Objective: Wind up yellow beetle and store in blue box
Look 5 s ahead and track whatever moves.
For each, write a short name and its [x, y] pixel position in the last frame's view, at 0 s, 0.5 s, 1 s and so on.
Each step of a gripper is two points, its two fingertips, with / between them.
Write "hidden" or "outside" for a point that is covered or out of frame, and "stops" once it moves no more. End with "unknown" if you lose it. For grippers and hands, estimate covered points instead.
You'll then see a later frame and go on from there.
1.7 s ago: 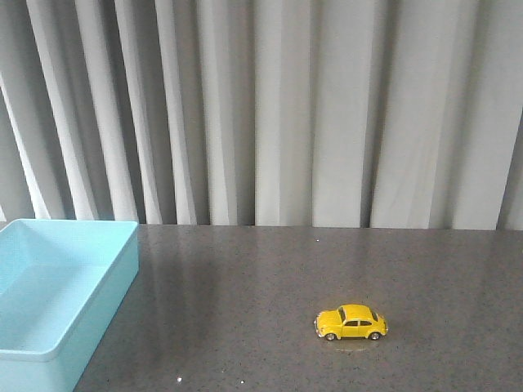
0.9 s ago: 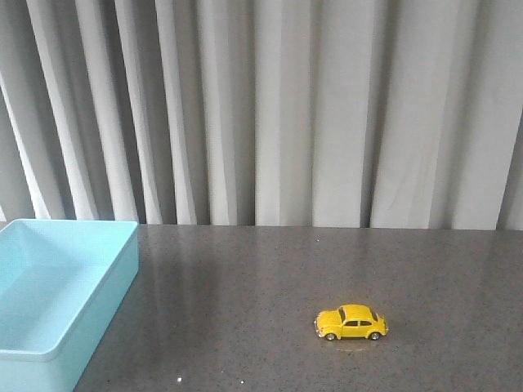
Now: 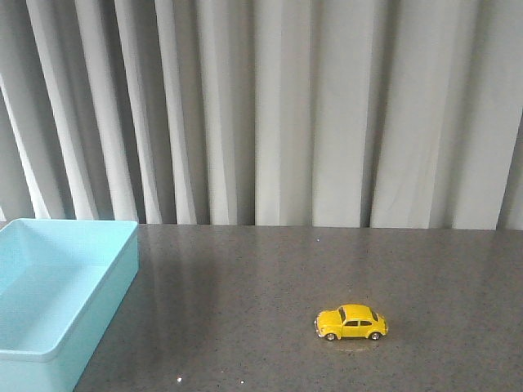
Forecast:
yellow toy beetle car: [351, 323] [351, 323] [351, 323] [351, 323] [351, 323] [351, 323] [351, 323] [351, 322] [349, 322] [369, 323] [419, 323]
robot's right gripper: outside outside outside outside outside [453, 358]/[501, 352] [384, 308]/[425, 304] [348, 302]/[383, 303] [341, 317]/[376, 319] [367, 320]/[402, 324] [435, 320]/[471, 325]

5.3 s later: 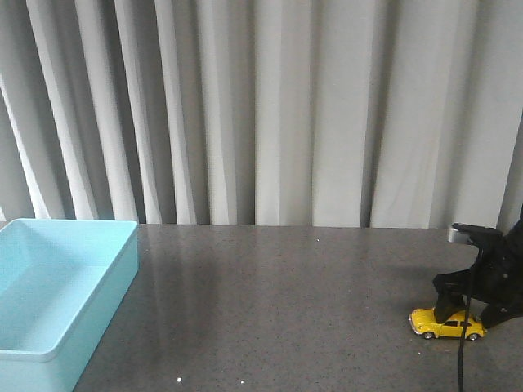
yellow toy beetle car: [448, 323] [359, 321] [146, 321] [163, 329] [163, 329] [163, 329] [163, 329] [162, 329] [155, 328] [163, 309] [134, 269]
robot's left gripper: outside outside outside outside outside [100, 298]/[123, 327] [153, 302]/[163, 334] [173, 315]/[180, 343] [170, 320]/[176, 343] [179, 301]/[188, 319] [156, 243]/[171, 259]
robot's right gripper: [447, 318]/[482, 322] [451, 236]/[487, 240] [413, 163]/[458, 159] [451, 277]/[504, 273] outside outside stops

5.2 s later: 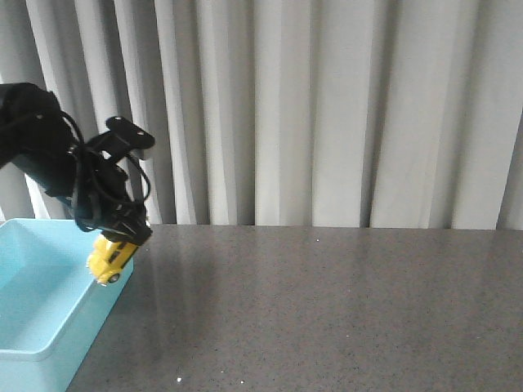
yellow toy beetle car: [116, 251] [37, 269] [23, 316] [30, 320] stops
robot's left gripper: [125, 224]/[143, 238] [11, 237]/[36, 243] [24, 294]/[48, 297] [28, 293]/[58, 295] [31, 299]/[62, 300] [14, 257]/[48, 261] outside outside outside outside outside

